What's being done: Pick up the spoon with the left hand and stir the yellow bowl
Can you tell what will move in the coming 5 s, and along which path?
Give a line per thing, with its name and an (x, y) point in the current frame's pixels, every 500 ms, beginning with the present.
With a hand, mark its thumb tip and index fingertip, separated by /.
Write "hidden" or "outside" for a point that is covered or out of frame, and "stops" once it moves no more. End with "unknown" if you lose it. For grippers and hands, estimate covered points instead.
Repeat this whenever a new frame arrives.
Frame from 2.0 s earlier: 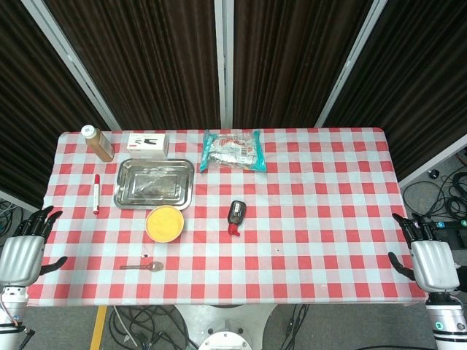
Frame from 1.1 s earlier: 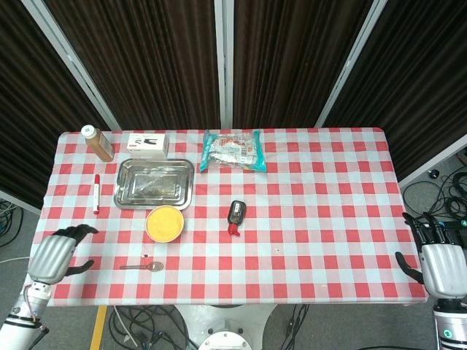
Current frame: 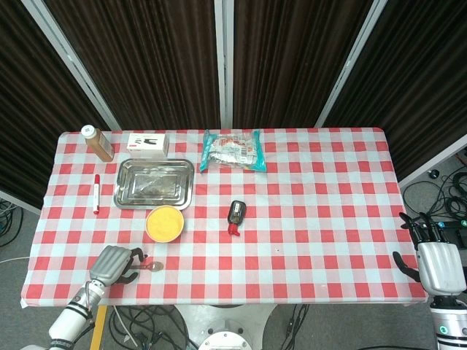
translucent brown spoon: (142, 267) (142, 267) (141, 267) (127, 241) (141, 220) (154, 222) (154, 222) (154, 222) (155, 222) (154, 222) (149, 216)
left robot hand: (138, 273)/(142, 260) (136, 270)/(139, 262) (135, 267)/(136, 262) (120, 241)/(121, 237) (134, 220)/(136, 216) (147, 222)/(150, 217) (149, 222)/(151, 214) (148, 225)/(150, 217) (150, 225)/(152, 219) (150, 223)/(151, 217) (146, 216)/(150, 208)
right robot hand: (394, 252)/(400, 213) (394, 252)/(399, 213) (394, 252)/(400, 213) (399, 247)/(405, 208) (401, 247)/(407, 207) (401, 249)/(408, 209) (401, 249)/(408, 209) (403, 249)/(409, 209) (404, 249)/(411, 209) stops

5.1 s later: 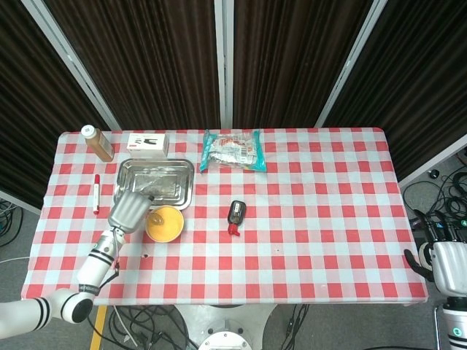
translucent brown spoon: (148, 214) (153, 216) (161, 221) (152, 217) (154, 217) (157, 222) (152, 218) (149, 217) (155, 220) (155, 219) (153, 211)
left robot hand: (145, 214)/(150, 206) (151, 214)/(157, 206) (161, 221)/(168, 212) (149, 216)/(155, 207) (151, 217)/(157, 207) (156, 220)/(163, 212) (149, 218)/(155, 209) (144, 217)/(148, 209) (155, 219)/(163, 210) (154, 219)/(162, 210) (151, 211)/(158, 202)

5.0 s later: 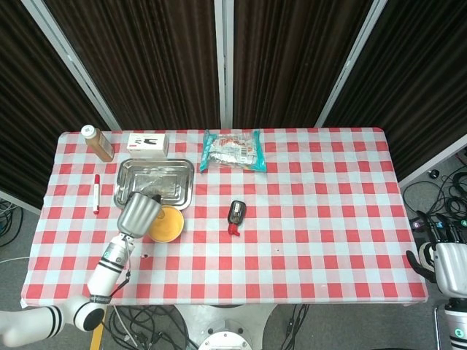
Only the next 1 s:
translucent brown spoon: (153, 211) (139, 188) (141, 187)
left robot hand: (151, 211)/(158, 202) (135, 189)/(136, 184) (134, 186)/(133, 169)

